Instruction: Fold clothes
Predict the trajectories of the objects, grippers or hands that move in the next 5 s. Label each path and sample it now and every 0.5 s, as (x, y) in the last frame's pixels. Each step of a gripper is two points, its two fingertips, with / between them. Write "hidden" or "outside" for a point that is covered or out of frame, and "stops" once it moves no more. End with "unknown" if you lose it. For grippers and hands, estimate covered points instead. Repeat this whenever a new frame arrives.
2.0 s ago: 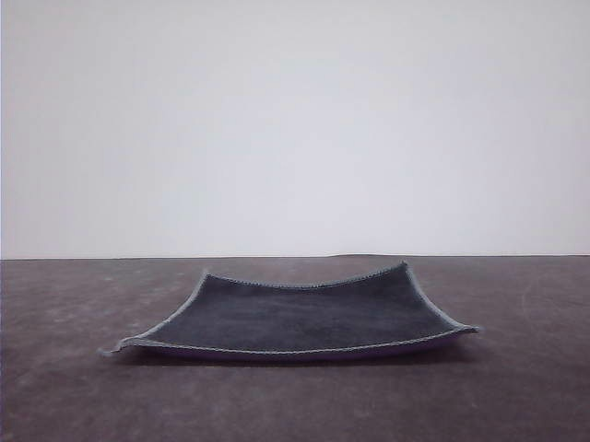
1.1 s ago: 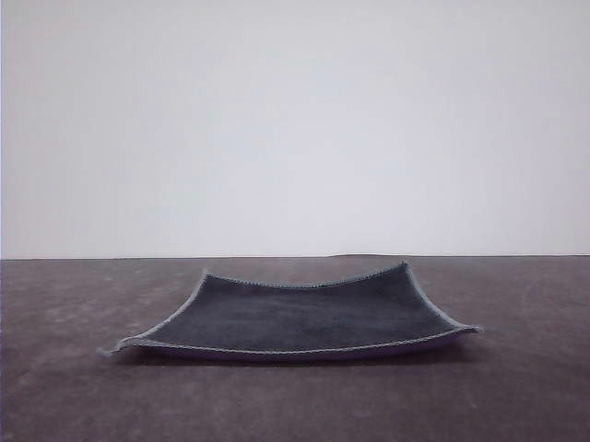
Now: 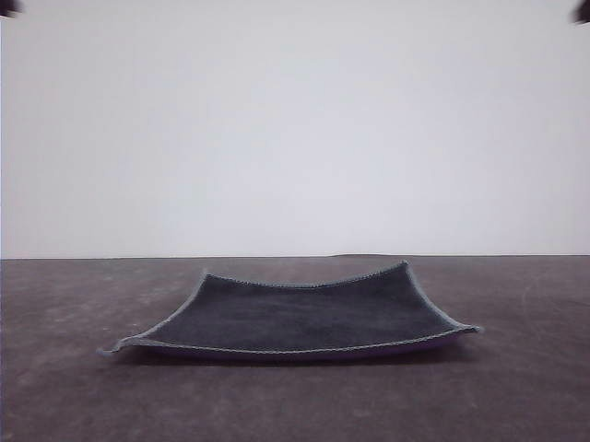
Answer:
purple and grey cloth: (302, 320) (302, 320) (302, 320) (302, 320) (302, 320) (302, 320) (302, 320) (303, 312) (304, 304) (302, 299) (288, 314)
robot's left gripper: outside (138, 157)/(138, 157) (147, 214)/(169, 188) (157, 232)/(181, 210) (186, 286)/(209, 265) (218, 291)/(239, 269) (230, 281)/(230, 281) (216, 285)/(216, 285) (199, 246)/(199, 246) (196, 250)/(199, 246) (183, 262)/(200, 233)
robot's right gripper: (581, 15)/(582, 16) (448, 178)/(450, 179) (424, 188)/(455, 214) (419, 193)/(450, 217) (400, 243)/(430, 267) (383, 266)/(402, 283) (384, 268)/(384, 268) (390, 240)/(390, 240) (414, 246)/(414, 246) (428, 243)/(428, 245) (421, 219)/(444, 266)

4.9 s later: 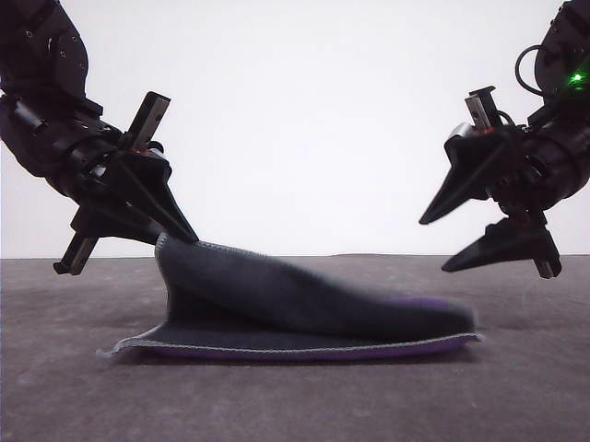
purple and grey cloth: (286, 311) (302, 328) (302, 328) (304, 327) (305, 326) (304, 325) (269, 320) (233, 314) (224, 320) stops
robot's left gripper: (189, 253)/(196, 241) (178, 252)/(194, 221) (95, 172)/(115, 154) (89, 138)/(108, 119) (93, 137)/(112, 119) (93, 137)/(112, 118) (94, 137)/(113, 118) (95, 136)/(114, 118) (95, 136)/(114, 118) (85, 141)/(105, 122) (20, 105)/(43, 91)
robot's right gripper: (421, 221)/(443, 265) (425, 212)/(447, 259) (526, 174)/(562, 205) (483, 238)/(518, 279) (424, 293)/(458, 336) (418, 310)/(418, 310) (311, 244)/(311, 245) (200, 243)/(200, 243) (158, 233)/(181, 269) (152, 173)/(174, 221) (389, 147)/(422, 162)

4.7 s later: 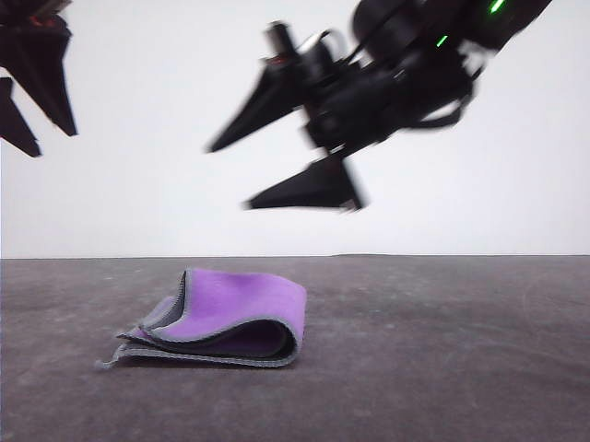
robot's left gripper: (45, 150)/(68, 136) (9, 133)/(33, 120) (6, 153)/(30, 140) (20, 146)/(22, 145) (18, 144)/(19, 143) outside outside outside stops
robot's right gripper: (212, 154)/(235, 195) (485, 119)/(522, 125) (526, 112)/(563, 118) (544, 115)/(545, 115) (542, 113)/(543, 114) (542, 113)/(542, 113) (542, 113)/(543, 113) (541, 113)/(542, 113) (541, 113)/(542, 113) outside outside

